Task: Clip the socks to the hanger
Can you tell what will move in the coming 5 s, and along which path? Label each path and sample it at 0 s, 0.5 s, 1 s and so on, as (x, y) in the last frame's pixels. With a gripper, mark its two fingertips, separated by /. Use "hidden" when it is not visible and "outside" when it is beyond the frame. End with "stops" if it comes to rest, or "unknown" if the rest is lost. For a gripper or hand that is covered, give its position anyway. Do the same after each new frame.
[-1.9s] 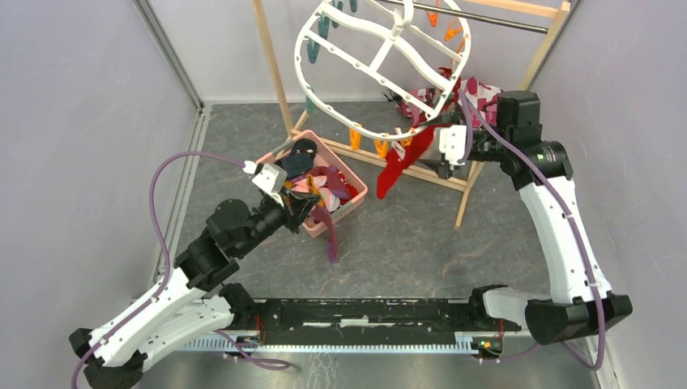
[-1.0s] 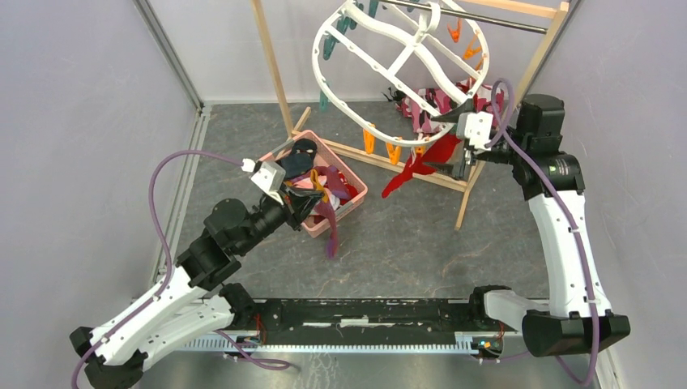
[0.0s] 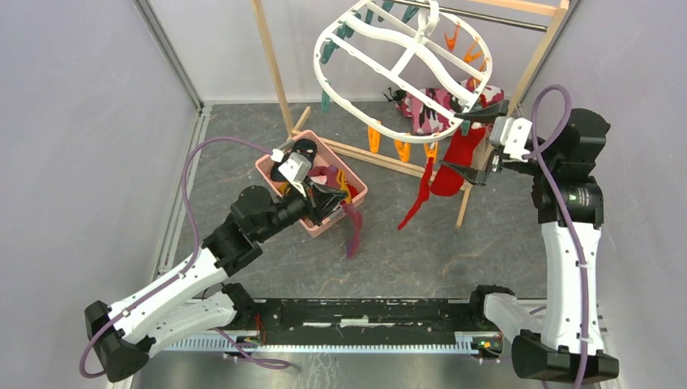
purple sock with orange cuff: (351, 214) (349, 213) (350, 213) (355, 212) (360, 210) (376, 207) (389, 205) (384, 208) (384, 217) (392, 212) (400, 204)
white round clip hanger: (404, 69) (408, 69) (405, 67) (408, 58) (412, 49) (416, 45) (415, 50) stops
red sock: (419, 194) (420, 169) (429, 183) (434, 169) (439, 154) (440, 147) (443, 156) (442, 150) (442, 154) (443, 153) (442, 144)
robot's left gripper: (347, 192)/(347, 192) (348, 189)/(348, 189) (348, 191)/(348, 191) (351, 191)/(351, 191) (357, 189)/(357, 189) (378, 184)/(378, 184) (393, 182)/(393, 182) (391, 187)/(391, 187) (383, 196)/(383, 196) (398, 187)/(398, 187) (405, 186)/(405, 186)
robot's right gripper: (441, 159)/(455, 116) (495, 119)/(535, 93) (504, 100)/(537, 92) (506, 83)/(516, 80) (509, 62)/(518, 59) (506, 60)/(535, 46) (496, 134)/(526, 104) (453, 192)/(468, 155) (406, 196)/(420, 159) (396, 212)/(412, 178) (392, 196)/(401, 180)

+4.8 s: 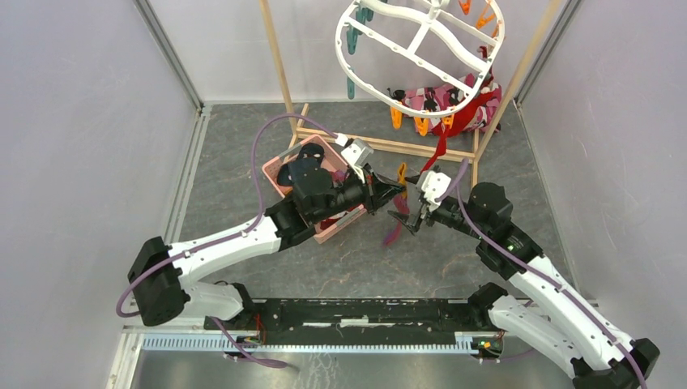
purple sock with orange cuff: (399, 205) (400, 203) (400, 201) (407, 198) (415, 190) stops
robot's left gripper: (404, 186)/(404, 186) (405, 181)/(405, 181) (400, 179)/(405, 182) (372, 144)/(385, 149) (393, 137)/(411, 141) (399, 126)/(420, 130) (403, 118)/(422, 122) (404, 115)/(421, 119) (407, 112)/(422, 115) (410, 112)/(426, 116) (415, 116)/(431, 122)
robot's right gripper: (389, 209)/(405, 178) (392, 195)/(401, 180) (398, 184)/(398, 184) (409, 178)/(409, 178) (419, 169)/(419, 169) stops

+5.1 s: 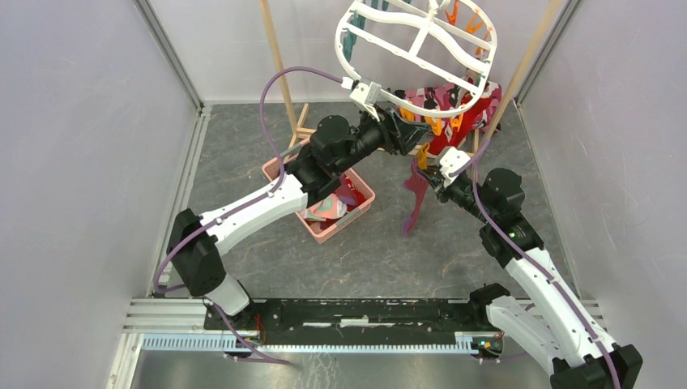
purple sock with orange cuff: (416, 189) (417, 189) (417, 189) (421, 187) (423, 189) (423, 190) (423, 190) (424, 187) (423, 187) (421, 177) (421, 173)
robot's left gripper: (415, 119)/(430, 125) (406, 131)/(421, 139) (392, 136)/(409, 146) (407, 132)/(422, 138) (427, 137)/(444, 141) (426, 129)/(447, 133) (427, 119)/(446, 123) (430, 113)/(441, 116) stops
robot's right gripper: (419, 166)/(419, 166) (420, 166)/(420, 166) (421, 166)/(421, 166) (425, 165)/(425, 165) (427, 166)/(427, 166) (428, 166)/(428, 166) (428, 166)/(428, 166) (428, 166)/(428, 166) (425, 166)/(425, 166) (425, 150)/(425, 150) (426, 144)/(426, 144)

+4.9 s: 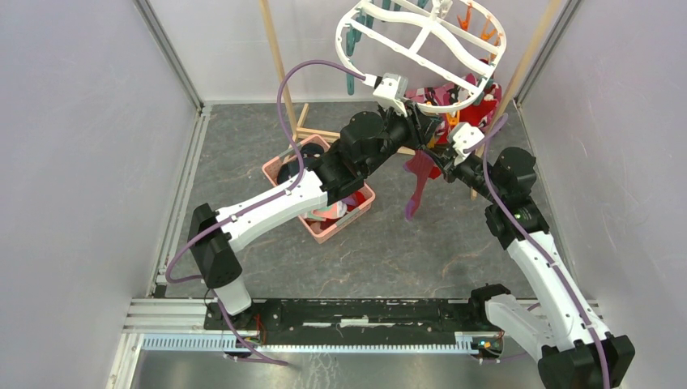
purple sock with orange cuff: (421, 173) (421, 172) (421, 172) (421, 170) (418, 168) (411, 165) (410, 164) (420, 167) (426, 164) (425, 164) (419, 166)
robot's left gripper: (433, 114)/(440, 116) (433, 115)/(440, 117) (434, 118)/(441, 119) (434, 117)/(441, 119) (429, 116)/(445, 120) (417, 123)/(440, 128) (383, 168)/(402, 178) (326, 183)/(347, 188) (312, 177)/(319, 174) (302, 181)/(304, 178) (298, 187)/(303, 182)
robot's right gripper: (426, 145)/(426, 145) (426, 144)/(426, 144) (426, 144)/(426, 144) (428, 139)/(428, 139) (428, 139)/(428, 139) (420, 155)/(438, 134) (412, 194)/(429, 163) (414, 220)/(427, 188) stops

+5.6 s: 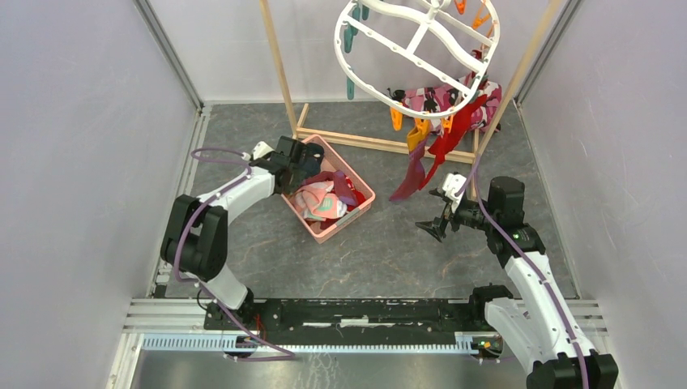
purple sock with orange cuff: (412, 161) (407, 163) (404, 158) (400, 156) (395, 153) (391, 151) (388, 148) (383, 145) (378, 142) (373, 138) (369, 137)
purple sock with orange cuff: (332, 186) (329, 182) (334, 177) (356, 201) (376, 213) (373, 210) (375, 208) (379, 215) (384, 223) (384, 217) (375, 212)
white round clip hanger: (416, 49) (417, 49) (420, 47) (421, 44) (422, 41) (423, 38) (425, 36) (427, 34) (428, 31) stops
red sock: (440, 156) (435, 157) (433, 152) (426, 151) (420, 150) (417, 147) (414, 145) (408, 147) (401, 148) (395, 145) (392, 144)
robot's left gripper: (296, 183)/(296, 183) (315, 149)/(315, 149) (330, 160)/(330, 160) (375, 190)/(375, 190) (380, 186)/(380, 186) (377, 181)/(377, 181) (378, 181)/(378, 181) (364, 182)/(373, 204) (384, 174)/(392, 192) (393, 190)/(396, 195) (378, 186)/(378, 186)
robot's right gripper: (416, 222)/(429, 193) (415, 220)/(426, 188) (411, 210)/(414, 172) (392, 190)/(395, 160) (400, 178)/(410, 147) (403, 197)/(406, 166) (395, 181)/(395, 175) (397, 179)/(397, 179) (393, 192)/(393, 192) (392, 191)/(392, 191) (396, 201)/(393, 179)

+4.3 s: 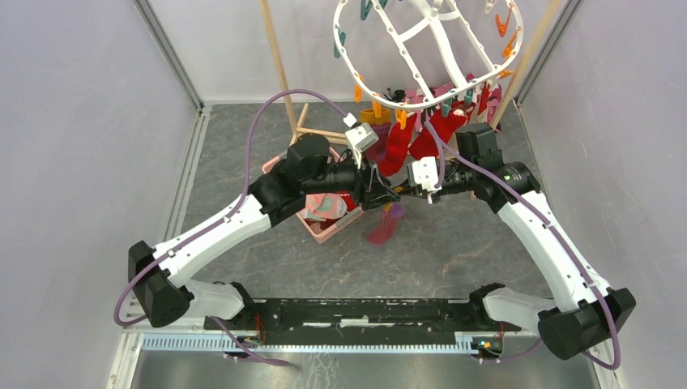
purple sock with orange cuff: (388, 218) (378, 214) (368, 210) (369, 208) (369, 206) stops
robot's left gripper: (391, 185)/(400, 197) (393, 192)/(393, 192) (361, 181)/(361, 181) (365, 176)/(365, 176) (365, 175)/(365, 175) (368, 175)/(368, 175) (370, 174)/(370, 174) (368, 173)/(368, 173) (369, 174)/(369, 174) (366, 175)/(368, 170) (323, 150)/(339, 145)
robot's right gripper: (392, 191)/(392, 191) (392, 194)/(392, 188) (395, 206)/(395, 181) (368, 204)/(372, 188) (365, 194)/(371, 182) (360, 198)/(368, 185) (366, 187)/(366, 187) (366, 189)/(370, 183) (365, 189)/(371, 179) (369, 183)/(369, 183) (368, 185)/(368, 185)

